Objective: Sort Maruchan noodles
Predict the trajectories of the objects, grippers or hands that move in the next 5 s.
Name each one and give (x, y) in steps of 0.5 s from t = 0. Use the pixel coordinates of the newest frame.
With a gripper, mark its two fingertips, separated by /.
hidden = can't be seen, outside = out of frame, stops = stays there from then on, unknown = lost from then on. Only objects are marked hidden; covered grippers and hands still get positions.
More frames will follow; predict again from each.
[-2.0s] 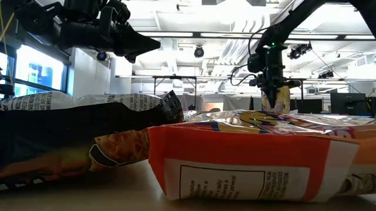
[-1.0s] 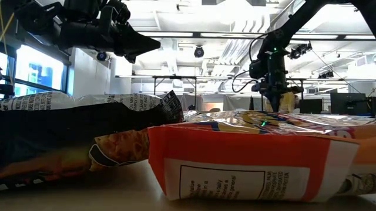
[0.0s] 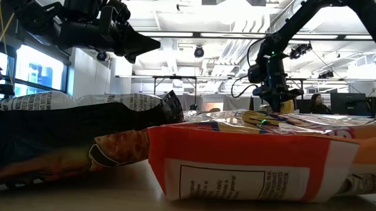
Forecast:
robot's left gripper: (160, 45)/(160, 44) (160, 45)/(160, 44) (160, 45)/(160, 44) (160, 45)/(160, 44) (160, 49)/(160, 48) (158, 55)/(158, 55) (157, 62)/(157, 62) (156, 66)/(156, 66) (153, 77)/(153, 77) (151, 92)/(151, 92) (148, 95)/(148, 95)
robot's right gripper: (278, 117)/(285, 117) (281, 116)/(285, 116) (281, 117)/(288, 116) (279, 115)/(290, 113) (276, 91)/(284, 90) (234, 86)/(234, 86) (212, 107)/(212, 107) (210, 111)/(210, 111) (205, 97)/(205, 97) (187, 113)/(187, 113) (183, 118)/(183, 118)

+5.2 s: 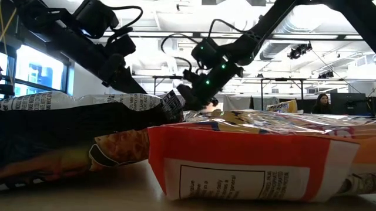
robot's left gripper: (147, 96)/(147, 96) (147, 95)/(147, 95) (145, 87)/(145, 87) (115, 96)/(114, 95) (65, 96)/(66, 97) (68, 93)/(71, 92) (71, 98)/(74, 95) (73, 110)/(78, 106) (82, 112)/(83, 111) (95, 92)/(95, 92) (105, 73)/(105, 73)
robot's right gripper: (180, 114)/(180, 114) (169, 84)/(169, 84) (195, 66)/(195, 66) (217, 58)/(217, 58) (217, 61)/(217, 61) (217, 62)/(217, 62) (217, 61)/(217, 61) (217, 61)/(217, 61) (216, 61)/(216, 61) (214, 60)/(215, 66) (166, 70)/(169, 83)

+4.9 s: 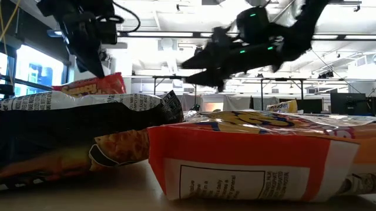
red Maruchan noodle packet: (92, 97) (107, 102) (94, 101) (81, 101) (73, 100) (72, 100) (71, 100) (80, 97) (97, 91) (114, 84) (116, 92)
robot's left gripper: (103, 77)/(103, 77) (110, 64)/(110, 64) (108, 68)/(107, 67) (97, 100)/(93, 90) (90, 98)/(87, 82) (95, 101)/(97, 85) (85, 114)/(83, 100) (74, 95)/(73, 90) (102, 66)/(104, 64) (116, 81)/(118, 81) (112, 95)/(114, 95)
robot's right gripper: (178, 67)/(181, 80) (130, 77)/(132, 91) (120, 88)/(122, 99) (118, 93)/(118, 94) (118, 93)/(118, 94) (117, 93)/(117, 94) (117, 93)/(117, 94) (120, 86)/(120, 91) (165, 77)/(165, 79) (182, 75)/(182, 75) (183, 77)/(183, 77)

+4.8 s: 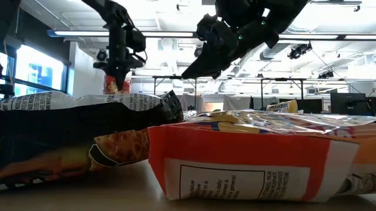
red Maruchan noodle packet: (117, 90) (114, 96) (113, 96) (113, 96) (113, 100) (112, 103) (111, 103) (110, 103) hidden hidden (97, 107)
robot's left gripper: (116, 90)/(118, 90) (111, 96)/(114, 96) (111, 95)/(113, 96) (111, 96)/(114, 96) (110, 102)/(113, 102) (109, 102)/(111, 103) (106, 101)/(110, 102) (107, 101)/(112, 102) (107, 101)/(108, 101) (103, 98)/(103, 98) (95, 101)/(95, 101)

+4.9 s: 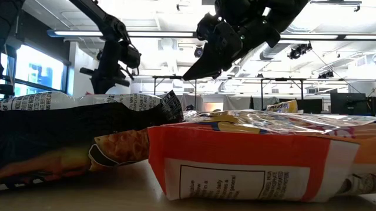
robot's left gripper: (97, 100)/(97, 100) (94, 98)/(96, 99) (105, 90)/(107, 91) (127, 105)/(127, 105) (135, 111)/(135, 111) (137, 108)/(137, 108) (109, 105)/(109, 105) (122, 96)/(122, 96) (135, 72)/(135, 72) (135, 80)/(134, 80) (130, 113)/(125, 111)
robot's right gripper: (184, 78)/(184, 78) (184, 78)/(184, 78) (185, 80)/(185, 80) (189, 87)/(189, 87) (190, 88)/(190, 88) (190, 88)/(190, 88) (188, 86)/(188, 86) (178, 89)/(178, 89) (157, 73)/(157, 73) (168, 77)/(168, 77) (193, 83)/(193, 83)

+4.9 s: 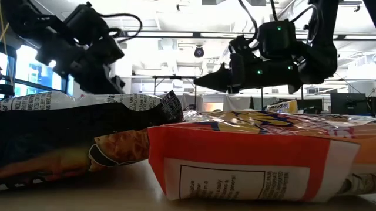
black Maruchan Fire Noodle packet: hidden hidden hidden (176, 109) (180, 98) (180, 98) (181, 97) (179, 98) (178, 89) (175, 75) (173, 70)
robot's left gripper: (129, 105)/(125, 103) (137, 135)/(131, 138) (142, 140)/(142, 140) (155, 94)/(155, 94) (166, 71)/(166, 71) (169, 70)/(169, 70) (173, 63)/(173, 63) (173, 64)/(173, 64) (155, 49)/(155, 47) (154, 56)/(152, 53) (169, 63)/(165, 56)
robot's right gripper: (194, 83)/(194, 83) (193, 88)/(193, 88) (197, 106)/(198, 107) (200, 121)/(203, 115) (182, 86)/(190, 79) (183, 65)/(194, 70) (177, 79)/(191, 86) (181, 94)/(185, 96) (182, 82)/(184, 83) (187, 74)/(187, 76) (185, 68)/(185, 70)

